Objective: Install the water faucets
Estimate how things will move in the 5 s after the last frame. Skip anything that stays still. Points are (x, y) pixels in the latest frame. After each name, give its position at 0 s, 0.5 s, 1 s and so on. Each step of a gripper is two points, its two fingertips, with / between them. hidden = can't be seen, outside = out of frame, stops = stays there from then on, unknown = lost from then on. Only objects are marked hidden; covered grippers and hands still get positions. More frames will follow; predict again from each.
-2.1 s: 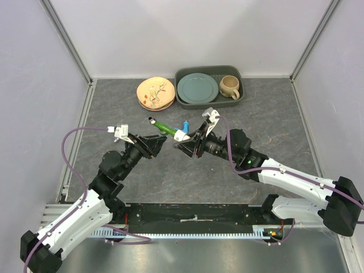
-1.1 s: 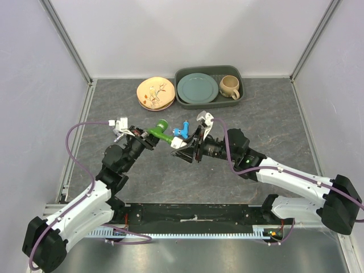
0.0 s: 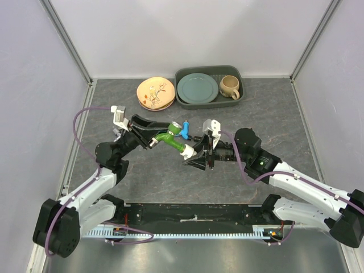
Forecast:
green faucet: (169, 138) (175, 136) (178, 136) (176, 138) (174, 140) (173, 142) (171, 144) (171, 145) (174, 140) (177, 135) (180, 132)
white elbow pipe fitting: (189, 152) (193, 150) (197, 150) (195, 151) (193, 151) (193, 151) (192, 151) (192, 150) (195, 144) (197, 139) (199, 135)
robot's left gripper: (170, 123)/(170, 128) (172, 120)/(174, 126) (155, 107)/(164, 112) (170, 111)/(174, 116) (179, 123)/(183, 129) (182, 129)/(184, 133) (176, 138)/(177, 145) (174, 139)/(176, 147) (178, 146)/(180, 161) (182, 152)/(182, 170) (177, 144)/(183, 159)
robot's right gripper: (183, 163)/(184, 153) (188, 160)/(190, 150) (192, 160)/(194, 150) (191, 160)/(193, 151) (190, 161)/(192, 152) (189, 160)/(191, 151) (189, 160)/(190, 152) (189, 159)/(190, 153) (192, 153)/(193, 149) (193, 147)/(195, 143) (196, 143)/(199, 139)

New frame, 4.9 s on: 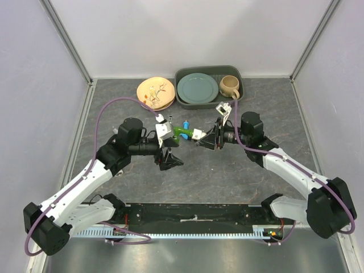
green faucet: (180, 131) (180, 134) (182, 134) (182, 134) (182, 133) (182, 130) (182, 130) (182, 131) (177, 135) (173, 141) (172, 143)
white elbow pipe fitting: (199, 135) (200, 136) (202, 137) (202, 138) (203, 136) (204, 135) (204, 135) (204, 136) (198, 141) (194, 146) (192, 150)
robot's left gripper: (179, 146)/(183, 162) (171, 136)/(181, 149) (155, 124)/(169, 131) (161, 123)/(173, 131) (162, 129)/(173, 137) (163, 134)/(174, 143) (167, 131)/(176, 141) (168, 131)/(177, 138) (167, 126)/(174, 132) (169, 126)/(174, 134) (169, 127)/(173, 137)
robot's right gripper: (196, 143)/(198, 140) (196, 145)/(197, 140) (198, 146)/(199, 140) (198, 147)/(199, 140) (198, 145)/(200, 139) (199, 143)/(201, 137) (199, 143)/(201, 138) (199, 145)/(200, 139) (195, 151)/(196, 145) (191, 155)/(192, 148) (189, 158)/(189, 151)

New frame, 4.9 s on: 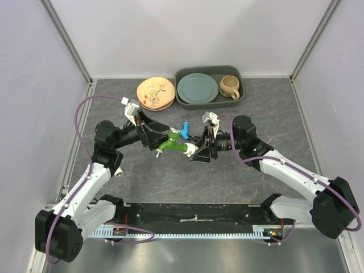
green faucet: (172, 143) (172, 143) (171, 146) (168, 151) (169, 151) (171, 145) (174, 139) (176, 140) (178, 147) stops
white elbow pipe fitting: (192, 150) (192, 150) (190, 152) (188, 155) (188, 153) (190, 148) (193, 144) (197, 141) (196, 139) stops
robot's left gripper: (170, 127)/(173, 136) (164, 126)/(171, 136) (168, 129)/(174, 136) (170, 132)/(175, 140) (171, 134)/(174, 144) (175, 138)/(176, 149) (182, 144)/(183, 155) (182, 144)/(185, 154) (177, 142)/(184, 152) (165, 143)/(176, 145) (172, 149)/(182, 147)
robot's right gripper: (189, 158)/(189, 151) (189, 159)/(190, 152) (188, 161)/(189, 155) (187, 164)/(188, 158) (187, 162)/(189, 155) (188, 157)/(191, 152) (190, 153)/(193, 148) (195, 149)/(199, 144) (195, 145)/(198, 139) stops

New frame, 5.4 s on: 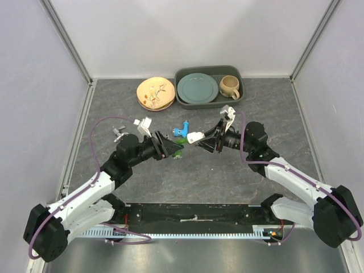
green faucet: (177, 145) (174, 141) (175, 143) (177, 143) (176, 143) (172, 141) (170, 141) (171, 141) (174, 142) (175, 144) (174, 150)
white elbow pipe fitting: (196, 137) (195, 138) (197, 142) (197, 145) (197, 149) (193, 149) (191, 150) (192, 151) (195, 150) (197, 151) (197, 155)
robot's left gripper: (177, 148)/(183, 146) (176, 144)/(179, 144) (176, 147)/(180, 146) (176, 146)/(179, 146) (174, 146)/(178, 147) (170, 144)/(173, 146) (165, 140)/(169, 143) (164, 141)/(174, 149) (164, 141)/(174, 148) (165, 142)/(172, 149) (172, 149)/(175, 157)
robot's right gripper: (194, 143)/(197, 137) (194, 144)/(196, 139) (190, 149)/(195, 138) (188, 153)/(193, 140) (188, 149)/(191, 142) (184, 146)/(186, 143) (181, 145)/(183, 144) (181, 147)/(185, 144) (183, 149)/(187, 144) (188, 149)/(190, 144) (188, 153)/(189, 147)

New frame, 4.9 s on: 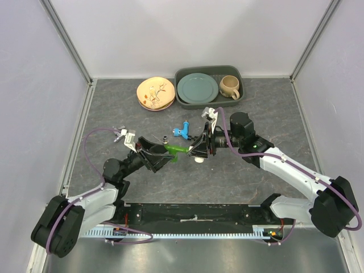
green faucet: (175, 149) (172, 152) (170, 155) (168, 158) (166, 157) (164, 154) (166, 155) (167, 156) (174, 149) (186, 135) (207, 129)
white elbow pipe fitting: (197, 155) (195, 156) (193, 157) (192, 159) (190, 154) (187, 147) (189, 151) (191, 154) (196, 151) (203, 143) (220, 141)
robot's left gripper: (171, 147)/(174, 155) (174, 153)/(176, 159) (174, 154)/(175, 158) (174, 157)/(174, 159) (172, 157)/(173, 161) (168, 150)/(169, 153) (171, 151)/(171, 154) (172, 153)/(172, 156) (171, 153)/(172, 157) (154, 140)/(163, 147) (142, 142)/(153, 143)
robot's right gripper: (188, 153)/(190, 147) (186, 155)/(187, 149) (184, 159)/(185, 153) (182, 157)/(183, 154) (180, 156)/(180, 152) (184, 156)/(189, 141) (185, 160)/(186, 144) (184, 156)/(184, 149) (185, 154)/(184, 149) (190, 144)/(193, 140) (222, 135)/(227, 137)

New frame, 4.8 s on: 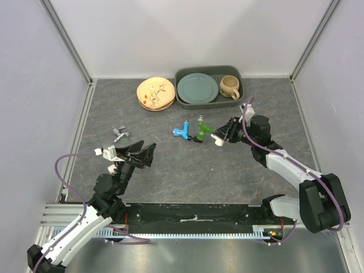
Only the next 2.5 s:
green faucet: (204, 129) (213, 131) (222, 135) stops
white elbow pipe fitting: (217, 139) (223, 143) (231, 148) stops
robot's left gripper: (143, 140)/(154, 142) (137, 144)/(149, 143) (132, 145)/(143, 142) (130, 148)/(141, 143) stops
robot's right gripper: (213, 132)/(218, 132) (224, 134)/(228, 138) (230, 136)/(243, 146) (264, 115)/(283, 125) (296, 120)/(321, 133) (296, 130)/(319, 144)

